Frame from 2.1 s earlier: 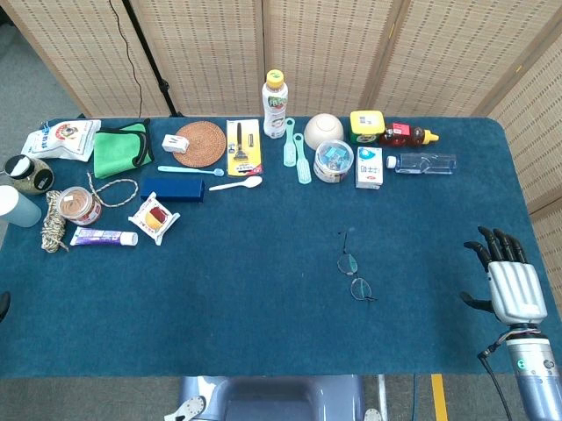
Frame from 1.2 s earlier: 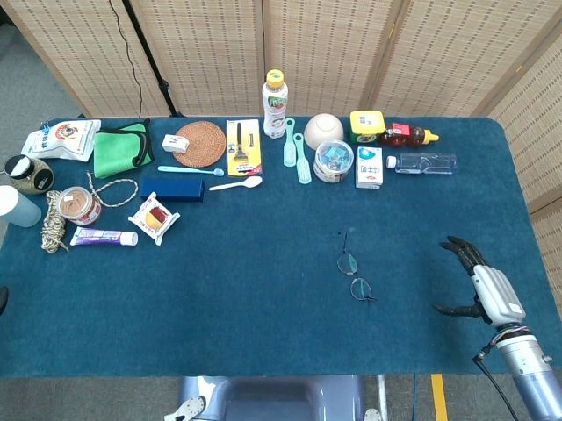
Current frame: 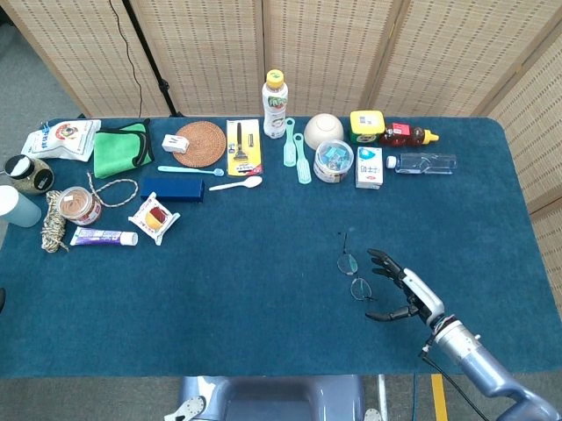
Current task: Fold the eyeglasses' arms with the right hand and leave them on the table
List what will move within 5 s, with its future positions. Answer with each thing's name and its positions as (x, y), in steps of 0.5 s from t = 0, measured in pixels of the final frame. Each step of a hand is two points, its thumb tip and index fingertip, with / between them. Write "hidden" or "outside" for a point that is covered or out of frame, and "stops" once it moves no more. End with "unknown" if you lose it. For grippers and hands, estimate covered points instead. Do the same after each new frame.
thin-framed eyeglasses: (355, 273) (355, 273) (352, 274) (345, 276) (336, 281) (332, 283) (332, 283) (332, 283) (331, 279) (329, 272) (327, 266)
right robot hand: (365, 314)/(368, 251) (346, 311)/(351, 249) (328, 317)/(330, 254) (310, 330)/(305, 266) (298, 342)/(287, 278) (300, 342)/(287, 277) (322, 331)/(307, 268) (345, 322)/(329, 262) (346, 311)/(330, 253) (350, 300)/(333, 241) (359, 289)/(342, 233)

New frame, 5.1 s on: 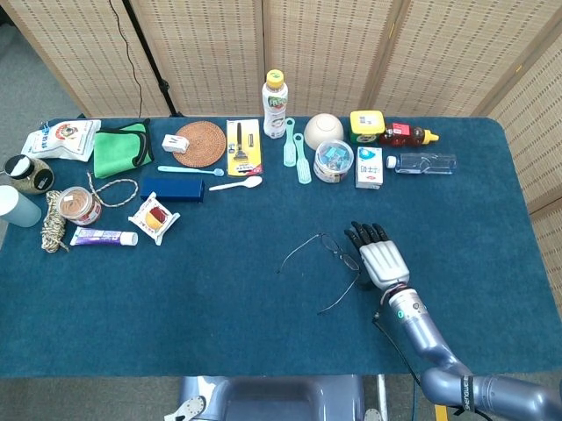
right robot hand: (361, 286)/(344, 232) (363, 295)/(345, 244) (357, 294)/(341, 248) (353, 293)/(338, 251) (352, 292)/(338, 252) (351, 288)/(339, 251) (352, 283)/(342, 247) (356, 278)/(348, 242) (357, 277)/(348, 239) (340, 278)/(327, 237) (310, 278)/(296, 231)

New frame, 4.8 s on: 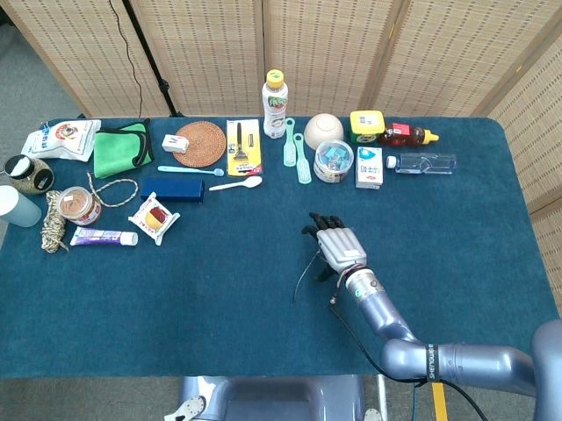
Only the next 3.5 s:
thin-framed eyeglasses: (334, 265) (334, 265) (336, 265) (343, 263) (345, 260) (350, 251) stops
right robot hand: (318, 279)/(303, 232) (303, 276)/(290, 230) (305, 275)/(290, 231) (325, 277)/(309, 232) (347, 275)/(333, 229) (362, 273)/(348, 227) (380, 272)/(371, 220) (417, 283)/(416, 226)

